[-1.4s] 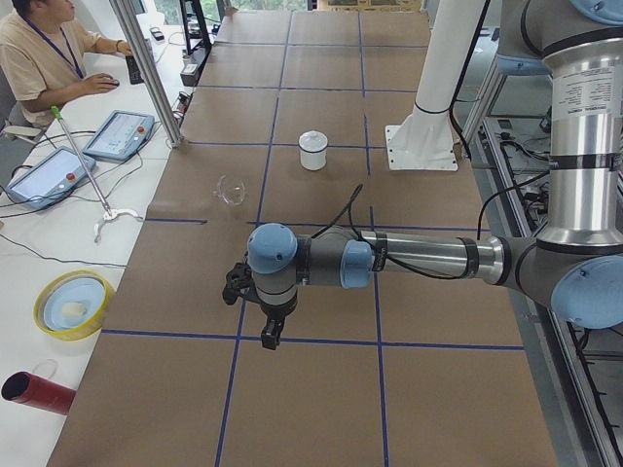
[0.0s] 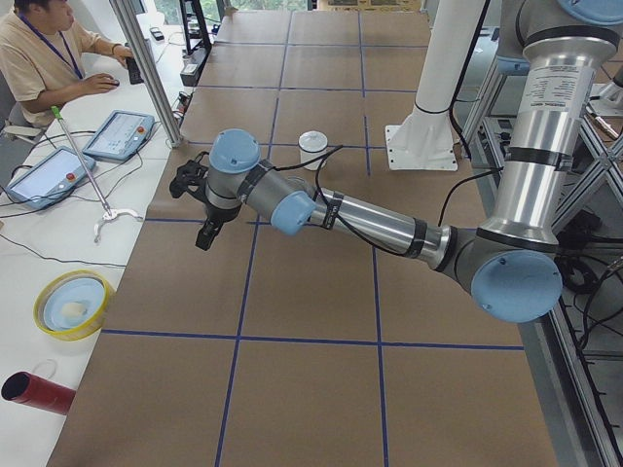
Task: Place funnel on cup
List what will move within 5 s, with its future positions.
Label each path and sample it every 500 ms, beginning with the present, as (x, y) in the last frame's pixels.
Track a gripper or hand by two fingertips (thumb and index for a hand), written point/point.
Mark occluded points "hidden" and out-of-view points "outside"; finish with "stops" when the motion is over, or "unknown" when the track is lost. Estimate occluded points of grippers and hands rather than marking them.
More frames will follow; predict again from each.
robot's left gripper: (208, 245)/(226, 217) (241, 190)/(249, 166) (269, 153)/(270, 133) (301, 134)/(299, 117) (309, 139)/(306, 124) (314, 142)/(311, 127) (315, 142)/(312, 127) (315, 144)/(312, 129) (314, 142)/(313, 132) (314, 139)/(313, 133) (314, 131)/(313, 125)

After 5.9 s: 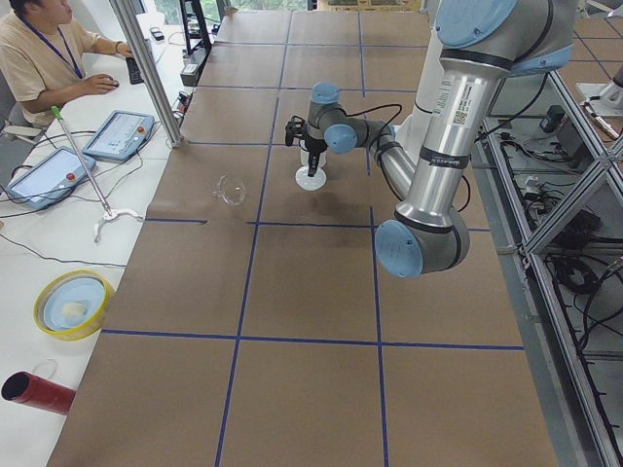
white round lid: (311, 178) (308, 187) (307, 191) stops
clear glass funnel: (230, 191) (230, 191) (230, 191) (230, 191) (230, 191) (230, 191) (230, 191) (230, 191) (230, 190) (229, 187) (231, 165)
human hand (as seen in image) on the left: (110, 77)/(120, 83) (110, 77)/(120, 83) (94, 63)/(103, 66) (66, 40)/(74, 37) (38, 16)/(44, 8) (42, 21)/(48, 12) (48, 26)/(55, 15) (47, 22)/(53, 9) stops
human hand (as seen in image) on the right: (127, 53)/(133, 54) (127, 53)/(133, 54) (113, 43)/(117, 43) (89, 27)/(87, 24) (64, 11)/(58, 5) (71, 18)/(64, 12) (77, 22)/(69, 15) (71, 17)/(63, 8) stops
robot's left gripper: (311, 177)/(312, 170) (308, 187)/(308, 180) (307, 191)/(308, 184) (307, 193)/(307, 186) (300, 184)/(302, 168) (275, 169)/(265, 147) (260, 178)/(242, 160) (238, 182)/(220, 166) (227, 187)/(211, 173) (219, 180)/(216, 177) (222, 156)/(221, 155)

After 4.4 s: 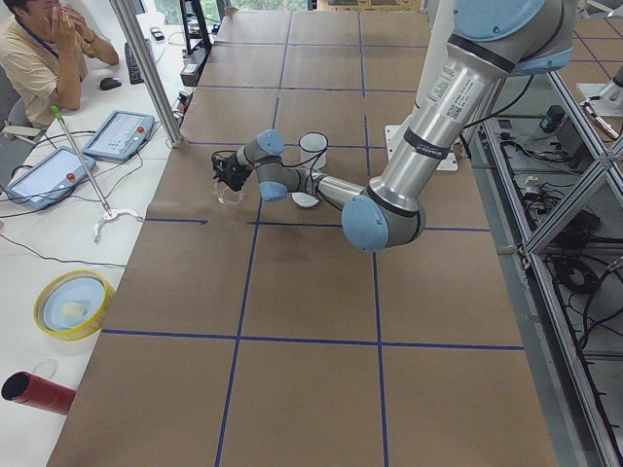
clear glass funnel: (229, 190) (230, 168) (257, 139) (277, 129) (293, 126) (305, 127) (311, 131) (312, 134) (313, 136) stops
human hand (as seen in image) on the left: (48, 21)/(55, 7) (48, 21)/(54, 6) (44, 21)/(47, 8) (44, 23)/(48, 11) (47, 26)/(52, 14) (45, 26)/(51, 14) (40, 22)/(42, 10) (40, 22)/(42, 9) (40, 22)/(41, 8) (40, 22)/(42, 9) (44, 26)/(48, 16)
robot's left gripper: (220, 182)/(215, 178) (221, 160)/(220, 159) (244, 128)/(243, 127) (285, 114)/(284, 114) (299, 109)/(298, 109) (296, 123)/(295, 123) (305, 125)/(304, 124) (312, 126)/(312, 126) (311, 129)/(310, 129) stops

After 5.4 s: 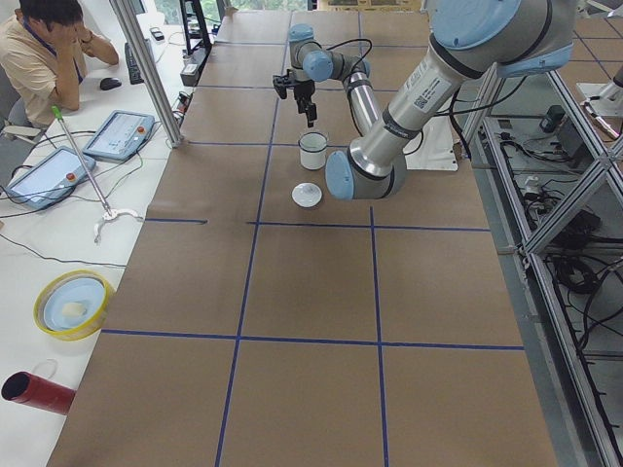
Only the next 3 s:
human hand (as seen in image) on the left: (48, 30)/(53, 21) (41, 22)/(42, 7) stops
human hand (as seen in image) on the right: (81, 27)/(73, 21) (67, 15)/(59, 5) stops
robot's left gripper: (311, 129)/(302, 116) (288, 137)/(286, 120) (244, 205)/(256, 185) (228, 307)/(241, 276) (259, 347)/(267, 311) (270, 348)/(277, 313) (273, 352)/(281, 316)

